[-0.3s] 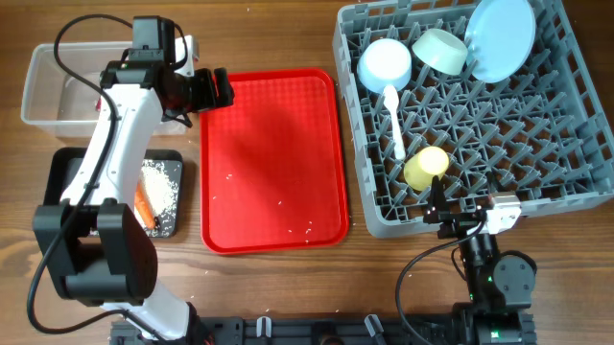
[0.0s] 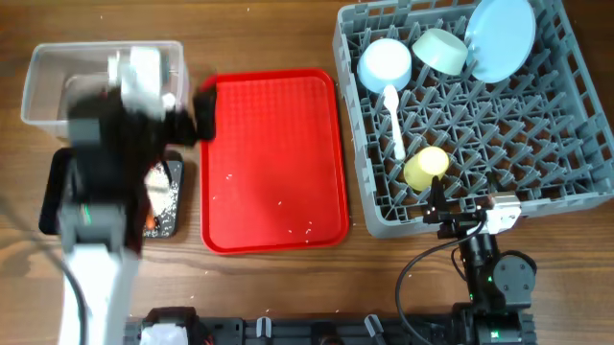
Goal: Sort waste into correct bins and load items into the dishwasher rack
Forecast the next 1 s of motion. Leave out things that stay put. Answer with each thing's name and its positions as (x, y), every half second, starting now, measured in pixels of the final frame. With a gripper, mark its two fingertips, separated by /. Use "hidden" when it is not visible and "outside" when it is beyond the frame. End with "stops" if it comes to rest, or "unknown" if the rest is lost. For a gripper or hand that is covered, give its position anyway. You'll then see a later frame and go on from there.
robot's left gripper: (156, 77)/(212, 84) (157, 184)/(207, 183) (155, 183)/(205, 182)

